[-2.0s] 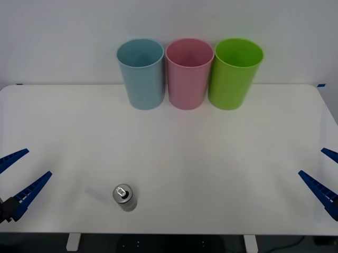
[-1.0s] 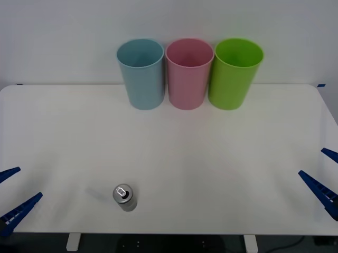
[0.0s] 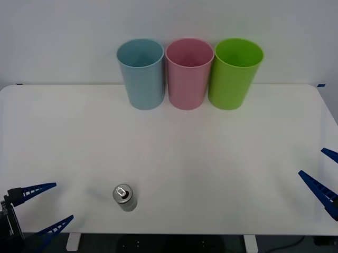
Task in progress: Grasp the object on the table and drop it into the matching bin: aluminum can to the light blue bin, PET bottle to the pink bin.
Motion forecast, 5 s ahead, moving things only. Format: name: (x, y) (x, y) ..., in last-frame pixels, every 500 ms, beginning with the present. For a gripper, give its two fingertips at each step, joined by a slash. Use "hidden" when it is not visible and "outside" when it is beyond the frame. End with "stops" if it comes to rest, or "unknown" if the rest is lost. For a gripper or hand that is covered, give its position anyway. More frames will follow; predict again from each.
aluminum can: (125, 198) (125, 198) (125, 198) (125, 198) (125, 198) (125, 198) (125, 198) (125, 199) (125, 197) (115, 182) (101, 156)
robot's left gripper: (70, 214)/(54, 185) (88, 216)/(73, 186) (104, 215)/(89, 186) (114, 216)/(100, 187) (128, 214)/(113, 184) (137, 211)/(122, 182) (142, 210)/(127, 181) (139, 203)/(131, 187) (136, 194)/(135, 192) (126, 179)/(125, 177) (109, 150)/(108, 149)

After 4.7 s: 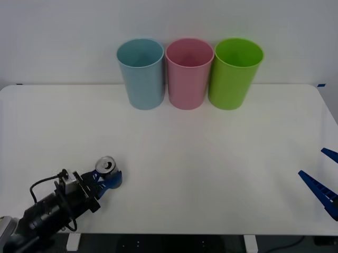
aluminum can: (109, 172) (94, 143) (84, 112) (82, 80) (84, 51) (98, 31) (114, 17) (126, 9) (134, 11) (138, 21) hidden
robot's left gripper: (119, 167)/(117, 165) (101, 136)/(99, 136) (92, 106)/(91, 105) (91, 73)/(90, 72) (89, 42)/(88, 42) (105, 24)/(103, 24) (122, 13)/(120, 13) (130, 6)/(128, 6) (138, 8)/(137, 8) (146, 8)/(133, 7) (154, 9)/(126, 9)

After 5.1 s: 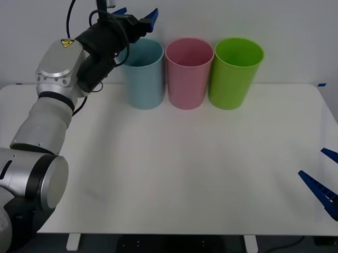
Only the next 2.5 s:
robot's left gripper: (154, 9)/(126, 9) (145, 14)/(119, 14) (123, 32)/(99, 29) (94, 62)/(74, 52) (68, 94)/(50, 80) (51, 124)/(33, 105)

